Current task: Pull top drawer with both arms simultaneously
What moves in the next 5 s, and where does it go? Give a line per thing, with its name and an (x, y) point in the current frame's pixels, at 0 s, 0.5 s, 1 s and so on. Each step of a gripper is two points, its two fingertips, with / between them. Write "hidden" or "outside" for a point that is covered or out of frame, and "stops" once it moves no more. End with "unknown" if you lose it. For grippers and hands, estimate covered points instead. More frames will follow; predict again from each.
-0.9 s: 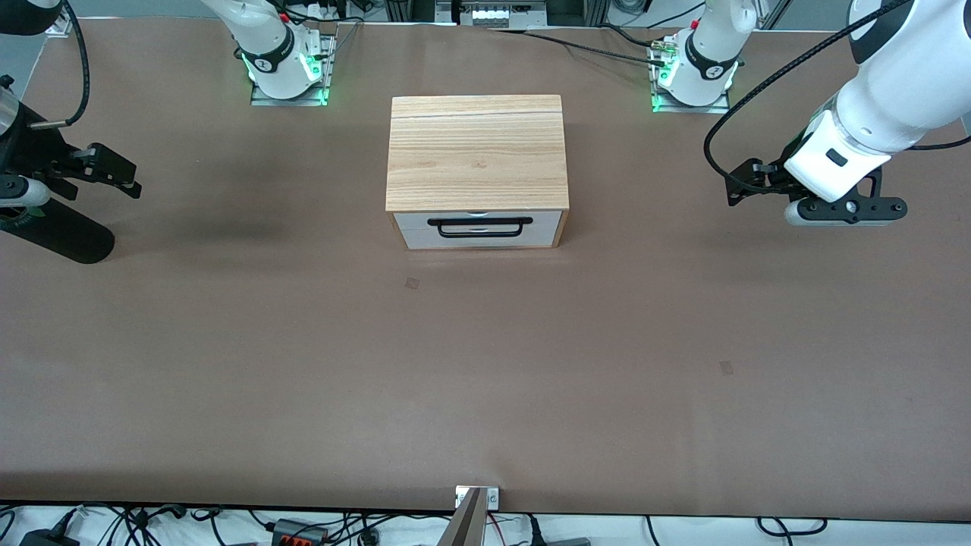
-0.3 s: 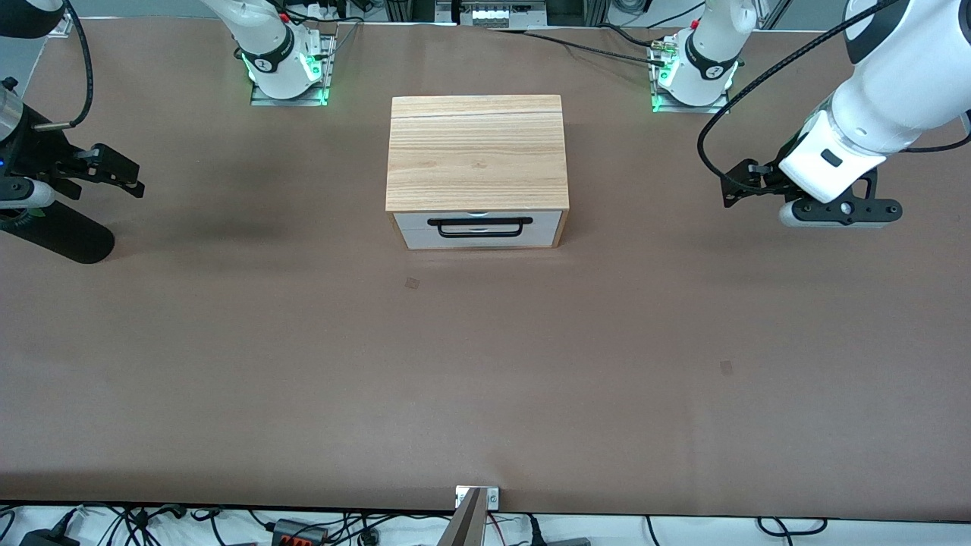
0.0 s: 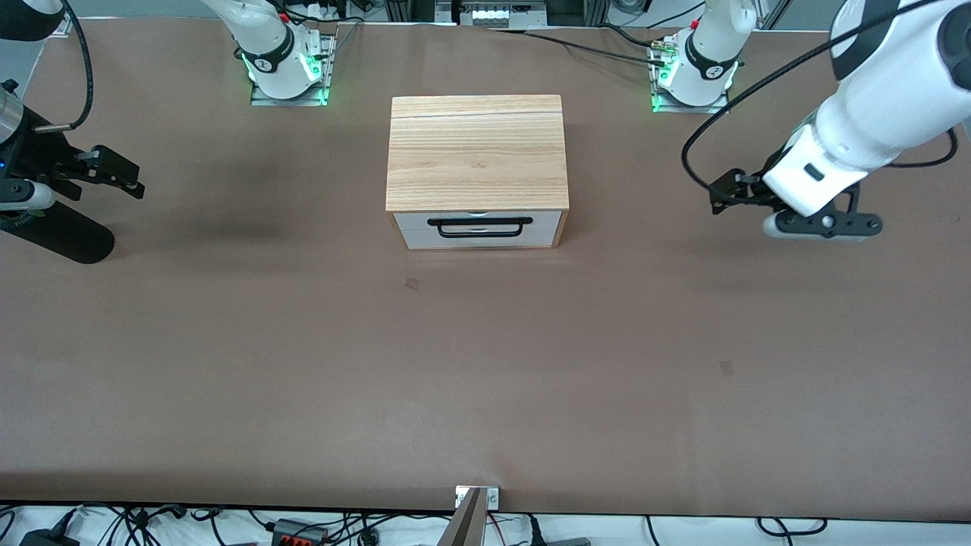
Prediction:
robot's left gripper: (714, 209)/(770, 211) (656, 230)/(699, 236) (613, 247)/(652, 255) (577, 249)/(613, 263) (555, 256)/(579, 277) (529, 246)/(538, 267) (516, 232)/(519, 247) (511, 219)/(513, 230) (511, 225)/(511, 229) stops
robot's right gripper: (81, 195)/(138, 193) (77, 195)/(134, 194) (106, 215)/(158, 213) (194, 226)/(234, 222) (282, 225)/(303, 220) (361, 254)/(368, 248) (404, 255)/(403, 247) (424, 252)/(422, 243) (435, 248)/(434, 241) (449, 237)/(449, 231) (454, 232)/(454, 230)

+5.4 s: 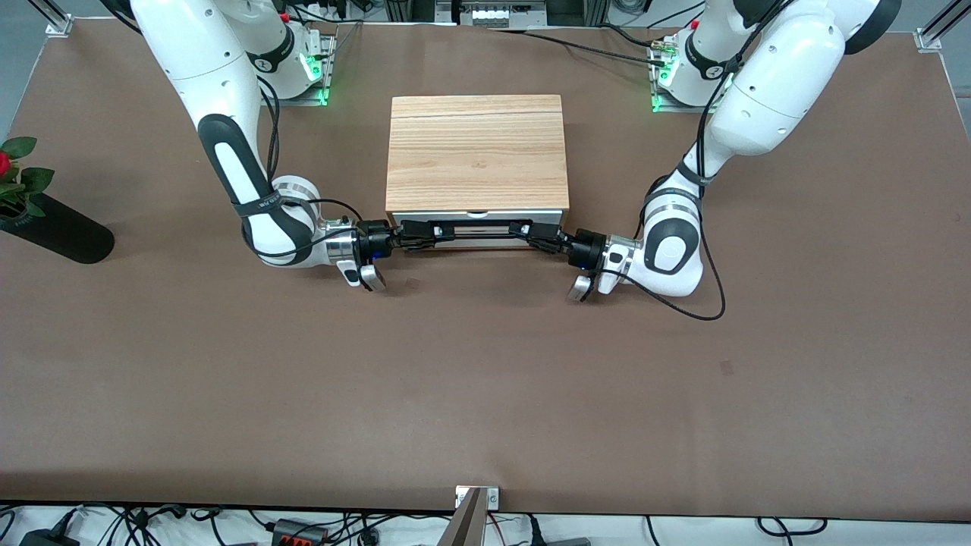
wooden drawer with white front and black handle: (478, 173) (479, 194) (479, 208) stops
robot's left gripper: (509, 228)/(509, 231) (513, 247)/(513, 250) (514, 270)/(514, 273) (514, 264)/(513, 271) (529, 281)/(527, 295) (538, 285)/(539, 303) (562, 296)/(568, 317) (613, 292)/(637, 318) (687, 272)/(727, 302) (734, 248)/(788, 266) (747, 236)/(806, 241)
robot's right gripper: (453, 234)/(453, 231) (457, 256)/(456, 253) (456, 279)/(455, 276) (431, 303)/(430, 295) (401, 317)/(404, 301) (358, 310)/(380, 291) (263, 298)/(299, 277) (132, 223)/(185, 206) (51, 190)/(114, 178) (53, 191)/(113, 184) (47, 173)/(106, 174)

